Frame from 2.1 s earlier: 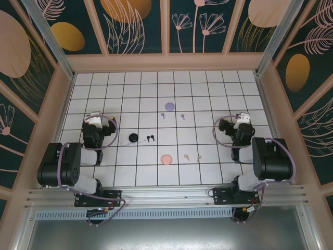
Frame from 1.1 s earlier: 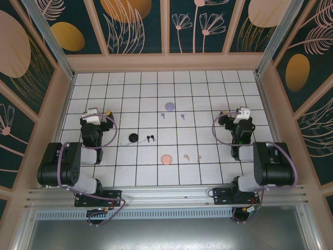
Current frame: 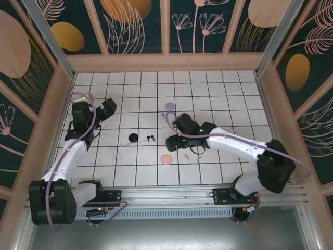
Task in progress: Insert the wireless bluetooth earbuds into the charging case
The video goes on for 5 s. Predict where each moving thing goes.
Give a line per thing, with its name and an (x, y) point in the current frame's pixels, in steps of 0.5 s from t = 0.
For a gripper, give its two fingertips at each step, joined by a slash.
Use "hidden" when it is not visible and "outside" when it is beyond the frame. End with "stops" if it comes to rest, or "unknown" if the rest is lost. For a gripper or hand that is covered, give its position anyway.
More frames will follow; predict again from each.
pink charging case: (166, 159) (166, 159) (166, 159) (166, 159) hidden hidden (172, 108) (171, 108) (169, 107) stops
robot's left gripper: (99, 110)/(112, 102) (101, 112)/(113, 104) (101, 113)/(114, 105) (101, 113)/(114, 105) (101, 113)/(114, 105) (114, 109)/(126, 103) (140, 115)/(148, 110) (153, 115)/(159, 114) (161, 113)/(166, 112) (163, 110)/(168, 109) (165, 108)/(168, 108)
robot's right gripper: (170, 145)/(184, 140) (161, 159)/(174, 150) (162, 162)/(172, 153) (163, 163)/(172, 154) (163, 163)/(170, 156) (165, 143)/(173, 140) (170, 108)/(177, 112) (170, 103)/(174, 110) (168, 101)/(172, 109) (165, 102)/(169, 110) (165, 103)/(169, 110)

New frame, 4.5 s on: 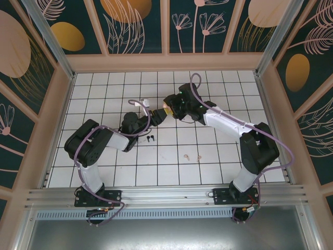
pink charging case: (168, 107) (168, 107) (168, 108) (169, 108) (174, 107) (175, 109) (175, 110) (176, 111) (178, 111) (179, 112) (180, 113)
robot's left gripper: (163, 110)/(168, 109) (165, 108)/(168, 108) (167, 109)/(168, 109) (167, 109)/(168, 109) (172, 108)/(174, 108) (173, 110)/(174, 111) (174, 111)/(175, 111) (175, 111)/(176, 112) (177, 112)/(177, 113) stops
robot's right gripper: (165, 102)/(169, 110) (165, 103)/(169, 111) (163, 101)/(170, 113) (180, 96)/(189, 106) (180, 109)/(188, 109) (177, 111)/(185, 112) (178, 110)/(185, 110) (184, 112)/(191, 113) (183, 114)/(187, 113) (182, 113)/(186, 113) (183, 113)/(183, 113)

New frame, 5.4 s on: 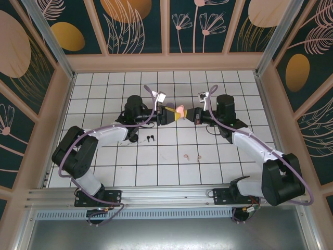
pink charging case: (181, 111) (181, 107) (172, 113) (171, 112) (170, 113) (171, 113) (170, 114) (171, 119) (172, 115) (172, 112) (171, 110)
robot's left gripper: (178, 113)/(180, 115) (166, 96)/(172, 102) (164, 105)/(168, 111) (165, 109)/(168, 114) (167, 109)/(169, 114) (167, 110)/(169, 115) (166, 108)/(170, 114) (166, 101)/(171, 107) (165, 106)/(168, 111) (167, 110)/(168, 114) (167, 112)/(169, 116)
robot's right gripper: (183, 113)/(183, 113) (185, 108)/(185, 108) (177, 112)/(177, 112) (175, 111)/(175, 111) (174, 112)/(174, 112) (175, 112)/(175, 112) (175, 111)/(175, 111) (176, 117)/(176, 117) (178, 112)/(178, 111) (177, 108)/(177, 108) (176, 107)/(176, 107)

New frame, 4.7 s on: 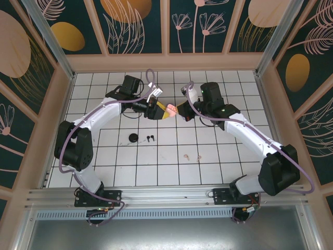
pink charging case: (171, 110) (171, 110) (170, 109) (170, 109) (171, 109) (170, 108) (164, 105) (155, 100) (146, 95) stops
robot's left gripper: (167, 111)/(168, 115) (169, 112)/(170, 116) (172, 112)/(172, 116) (172, 111)/(173, 115) (170, 109)/(171, 112) (171, 110)/(171, 111) (166, 106)/(168, 108) (154, 104)/(157, 106) (147, 96)/(149, 99) stops
robot's right gripper: (177, 108)/(177, 108) (176, 107)/(176, 107) (176, 107)/(176, 107) (176, 107)/(176, 107) (176, 107)/(176, 107) (176, 106)/(177, 106) (182, 106)/(190, 103) (181, 145)/(191, 144) (182, 153)/(191, 152) (184, 157)/(191, 155) (183, 156)/(189, 155)

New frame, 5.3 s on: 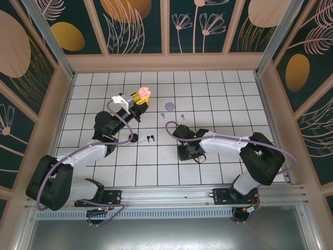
pink charging case: (144, 93) (144, 93) (145, 94) (146, 95) (151, 99) (157, 104) (159, 103) stops
robot's left gripper: (145, 94)/(148, 97) (145, 94)/(148, 97) (145, 94)/(148, 97) (146, 95)/(149, 98) (152, 102)/(155, 105) (159, 105)/(161, 109) (160, 103)/(163, 106) stops
robot's right gripper: (183, 156)/(189, 155) (184, 157)/(188, 156) (184, 157)/(189, 156) (185, 156)/(187, 155) (177, 115)/(179, 115) (169, 96)/(172, 95) (162, 101)/(164, 100) (159, 101)/(162, 100) stops

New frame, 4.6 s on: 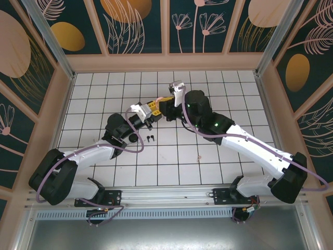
robot's right gripper: (159, 102)/(162, 101) (159, 102)/(161, 101) (159, 106)/(162, 105) (156, 102)/(170, 98) (187, 123)/(199, 126) (200, 153)/(209, 157) (198, 153)/(205, 156) (197, 154)/(202, 157) stops

